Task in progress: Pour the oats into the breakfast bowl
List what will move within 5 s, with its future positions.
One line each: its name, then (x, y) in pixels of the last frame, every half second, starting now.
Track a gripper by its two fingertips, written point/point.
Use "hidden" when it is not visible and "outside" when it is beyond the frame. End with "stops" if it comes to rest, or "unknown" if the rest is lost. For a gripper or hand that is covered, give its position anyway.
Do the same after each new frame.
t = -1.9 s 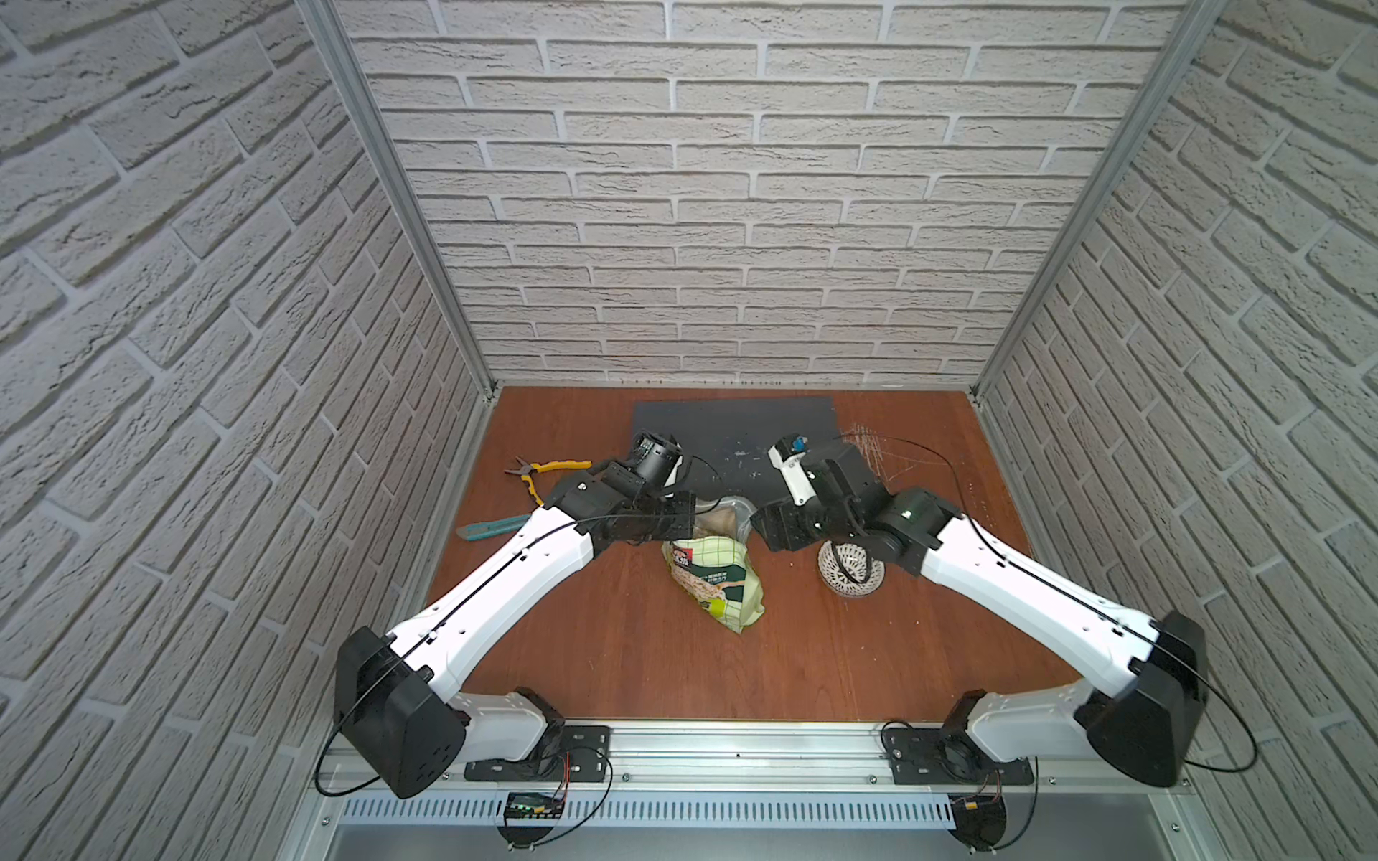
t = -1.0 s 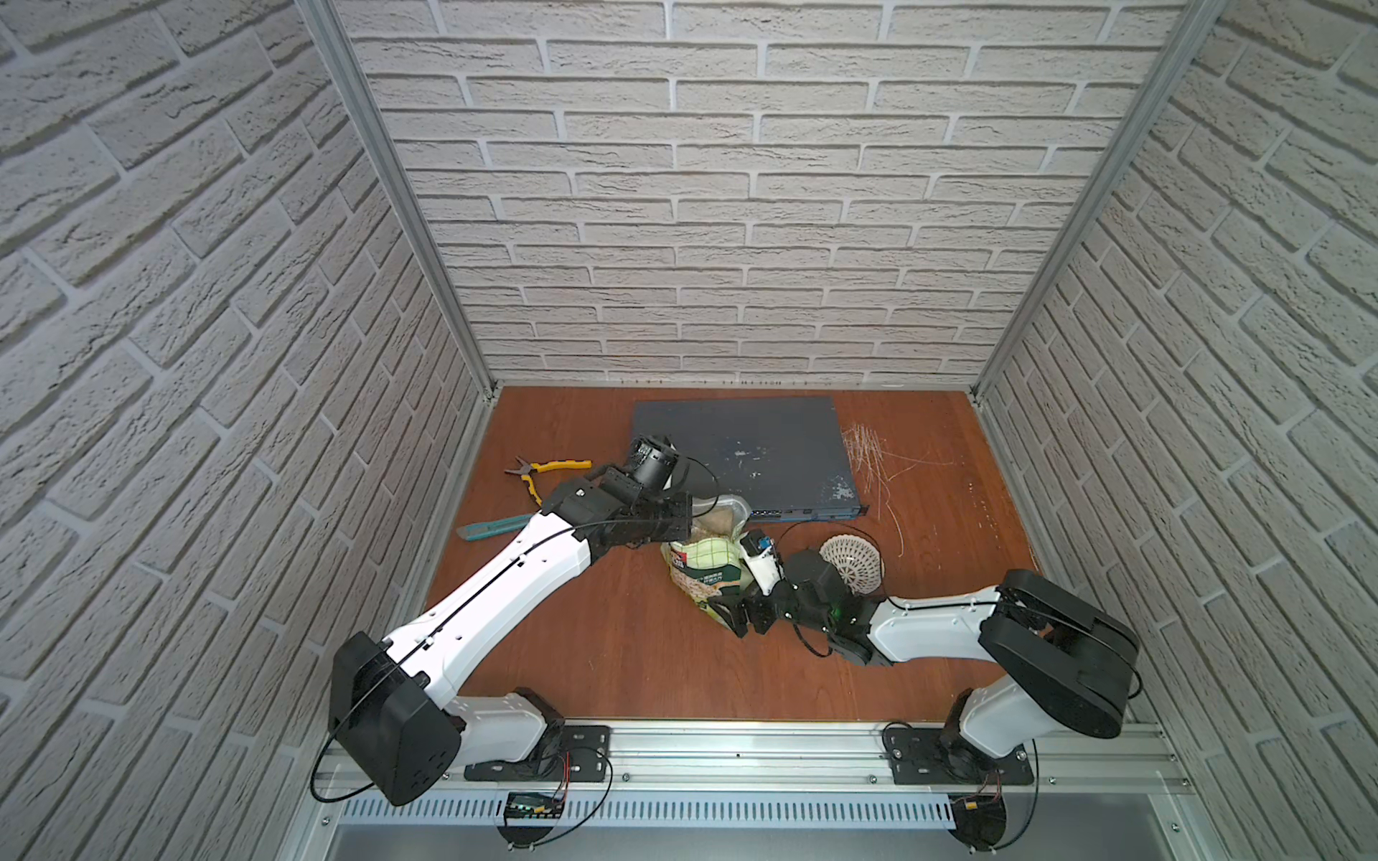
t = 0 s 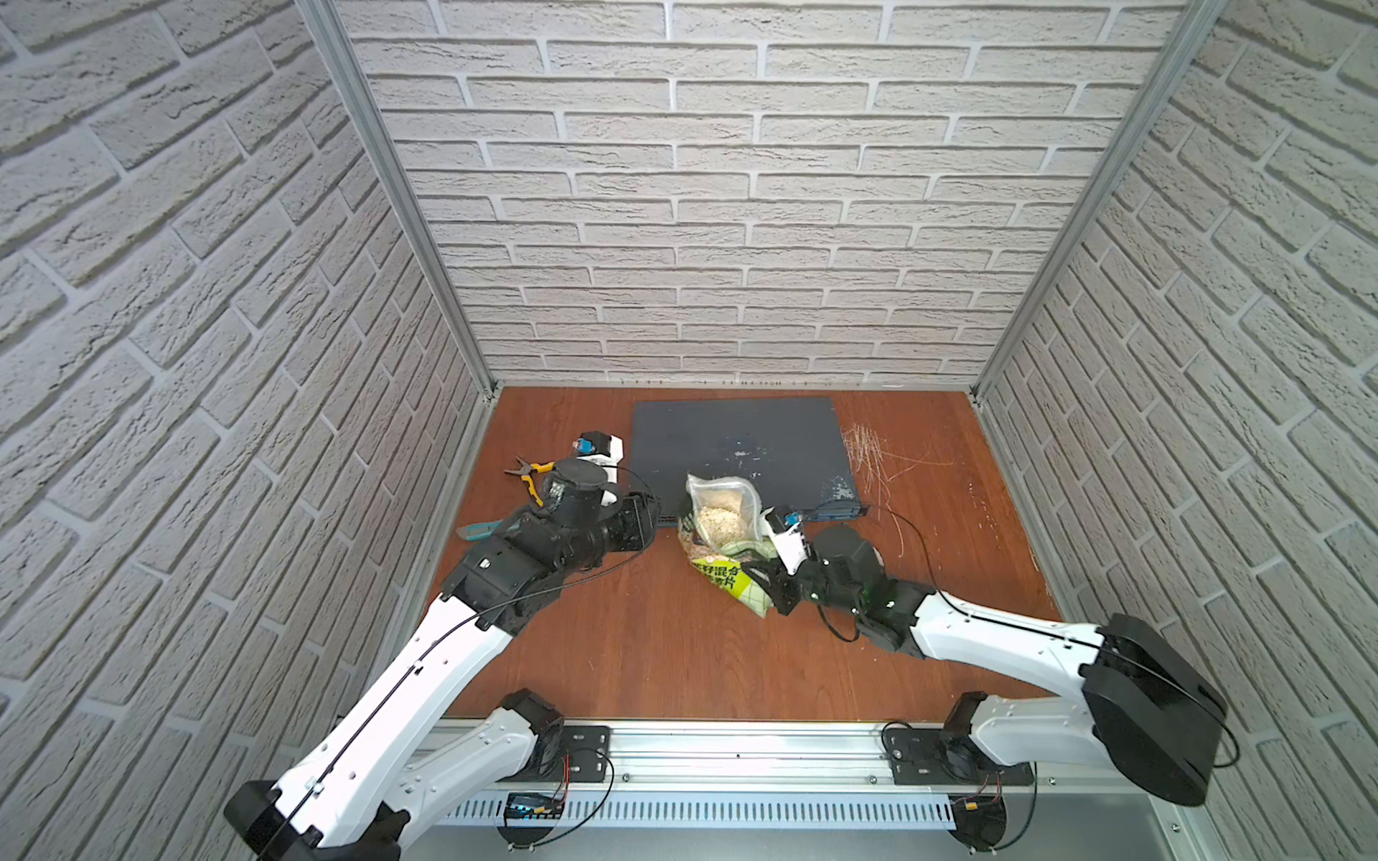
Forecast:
green and yellow oats bag: (728, 542) (842, 452) (893, 465) (916, 474) (905, 479) (868, 491) (814, 518) (806, 527) stops
white patterned bowl: (851, 566) (851, 566) (851, 566) (849, 565) (829, 559) (762, 553) (736, 568) stops
robot's left gripper: (636, 505)/(662, 502) (701, 528)/(731, 524) (799, 544)/(829, 543) (813, 551)/(834, 551) (813, 560)/(817, 560) (724, 555)/(728, 555) (705, 571)/(709, 571) (688, 567)/(712, 563) (642, 538)/(671, 527) stops
robot's right gripper: (742, 565)/(748, 560) (854, 486)/(863, 482) (924, 517)/(935, 515) (942, 527)/(953, 525) (934, 530)/(945, 528) (903, 533)/(912, 529) (861, 543)/(867, 535) (867, 542)/(872, 533) (845, 533)/(847, 523) (831, 528)/(830, 518) (827, 516)/(825, 506)

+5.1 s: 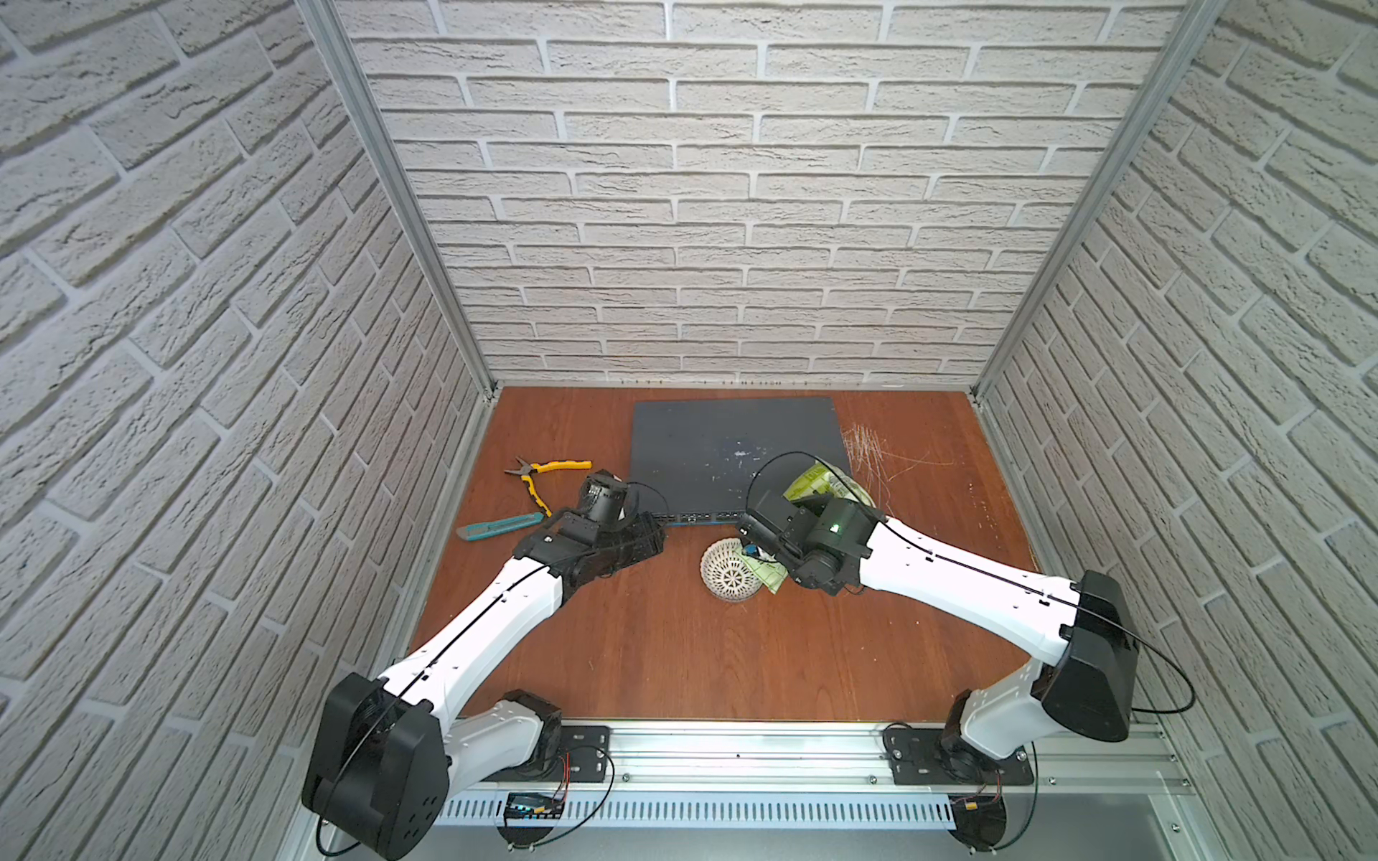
green and yellow oats bag: (801, 525) (803, 518) (803, 513) (801, 510) (801, 508) (801, 508) (802, 519) (807, 537) (815, 557) (808, 555) (760, 555)
white patterned bowl: (734, 568) (734, 568) (734, 568) (734, 568) (734, 568) (734, 568) (734, 568) (734, 568) (734, 568) (726, 570) (687, 581)
robot's left gripper: (634, 546)/(663, 534) (608, 547)/(651, 526) (602, 551)/(648, 528) (601, 554)/(646, 530) (601, 554)/(646, 530) (600, 555)/(646, 531) (600, 557)/(646, 533) (601, 557)/(647, 533) (601, 556)/(647, 531) (598, 554)/(644, 530) (570, 550)/(617, 523)
robot's right gripper: (828, 514)/(825, 505) (818, 511)/(814, 501) (815, 505)/(811, 497) (813, 501)/(809, 492) (813, 499)/(809, 490) (813, 499)/(809, 491) (818, 508)/(814, 499) (843, 527)/(842, 517) (855, 564)/(858, 554) (836, 569)/(840, 561) (784, 571)/(788, 564)

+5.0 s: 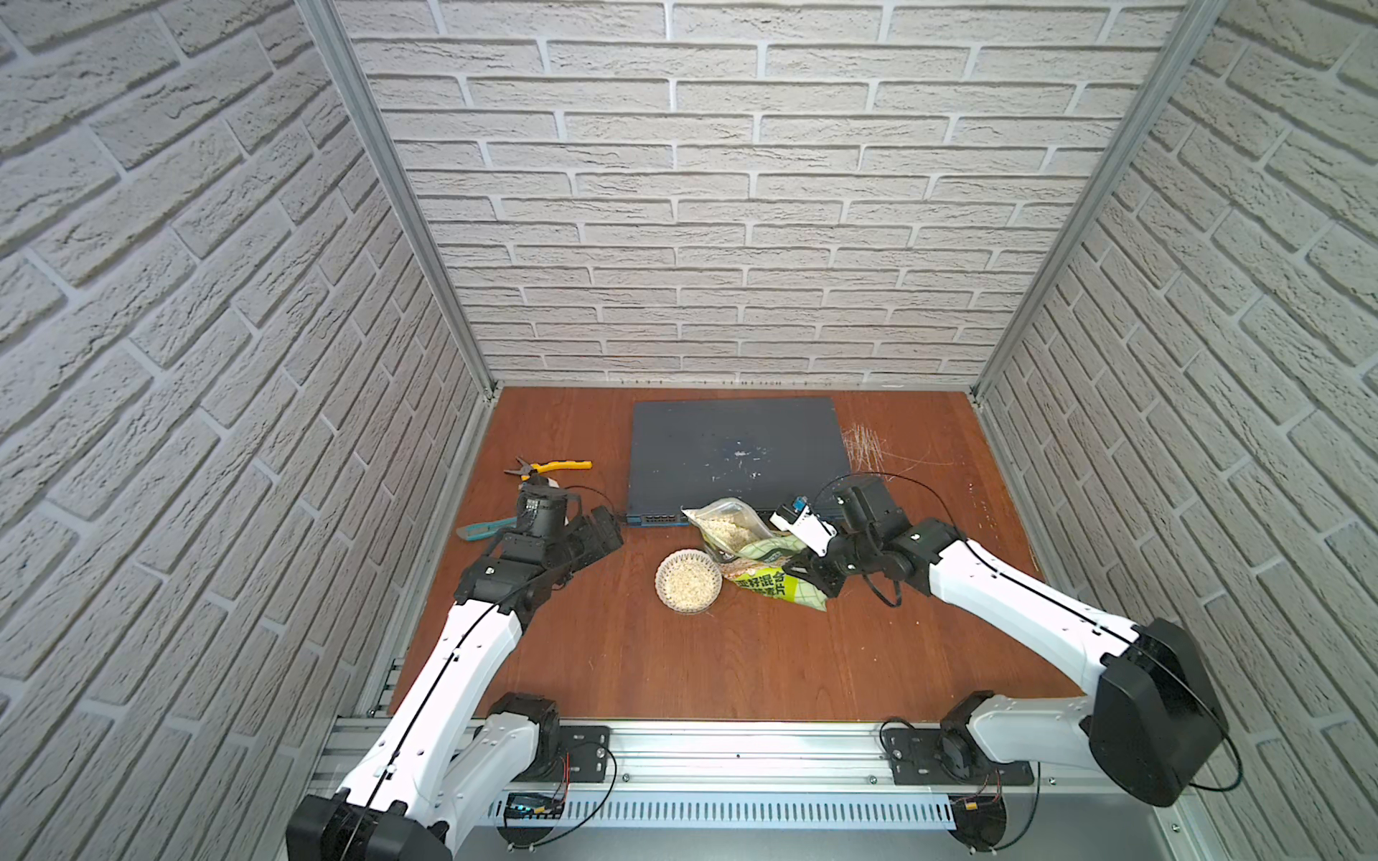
green and yellow oats bag: (760, 555) (734, 542) (734, 545) (748, 548) (771, 555) stops
robot's left gripper: (570, 550)/(617, 523) (563, 537)/(609, 513) (574, 484)/(623, 477) (686, 482)/(710, 536) (738, 494)/(740, 546) (745, 519)/(745, 521) (732, 529)/(732, 531) stops
robot's right gripper: (784, 571)/(788, 564) (754, 567)/(766, 546) (772, 553)/(777, 543) (809, 546)/(810, 545) (819, 550)/(820, 549) (837, 545)/(837, 545) (841, 541)/(841, 541) (825, 558)/(835, 531) (813, 539)/(814, 537) (792, 528)/(792, 526) (783, 536)/(783, 532)

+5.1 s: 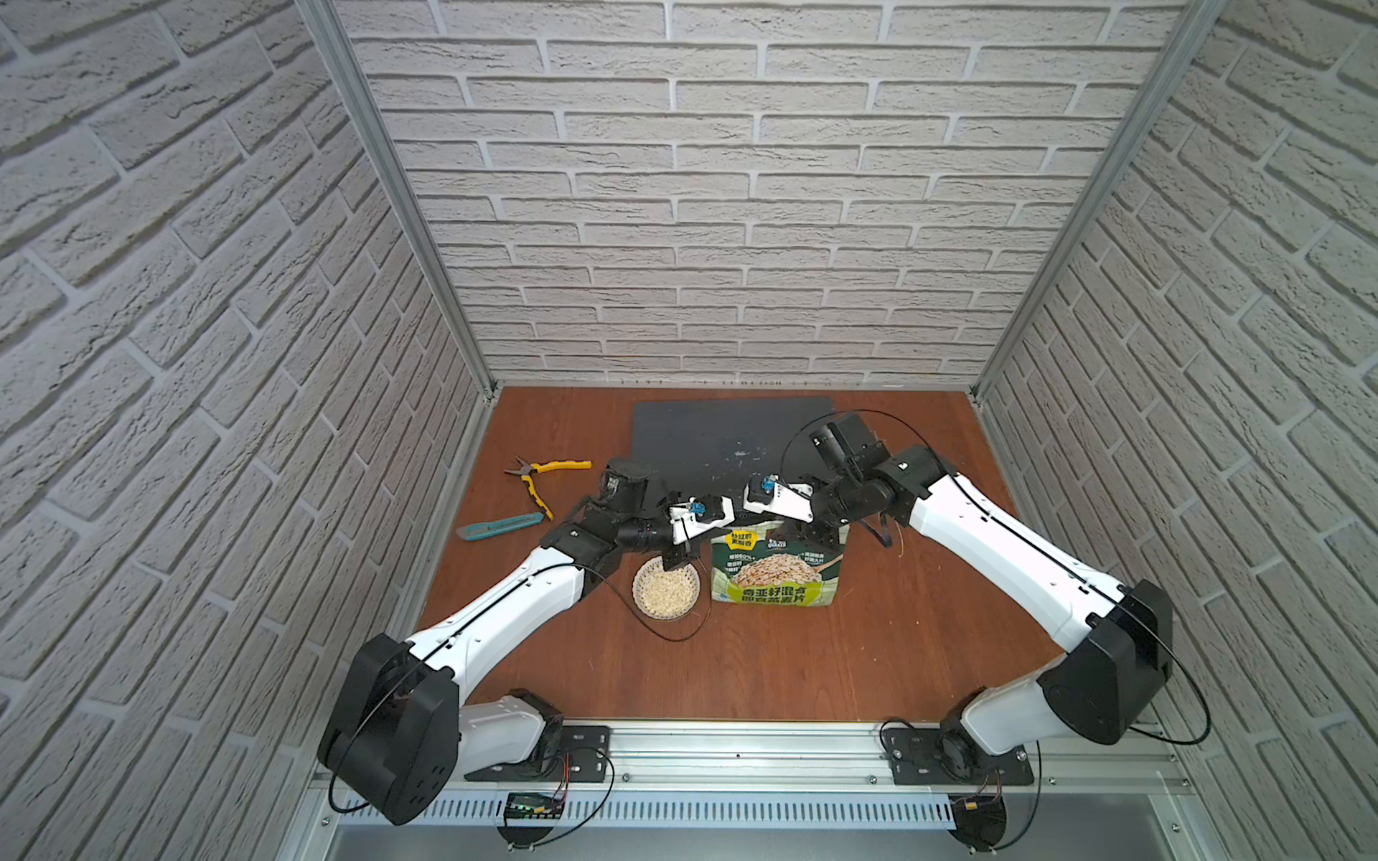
robot's left gripper: (730, 530)/(730, 533) (728, 533)/(729, 535) (729, 533)/(730, 535) (730, 532)/(731, 534) (731, 531)/(732, 533) (729, 531)/(730, 533) (726, 529)/(726, 531) (724, 528)/(725, 530) (693, 490)/(715, 546) (533, 498)/(593, 502) (507, 530)/(563, 521)
robot's right gripper: (774, 538)/(774, 529) (758, 534)/(758, 533) (741, 535)/(741, 529) (735, 535)/(736, 529) (761, 530)/(761, 527) (789, 527)/(789, 525) (810, 526)/(810, 525) (829, 525)/(829, 524) (860, 526)/(897, 484) (879, 529)/(932, 524) (878, 511)/(927, 512)

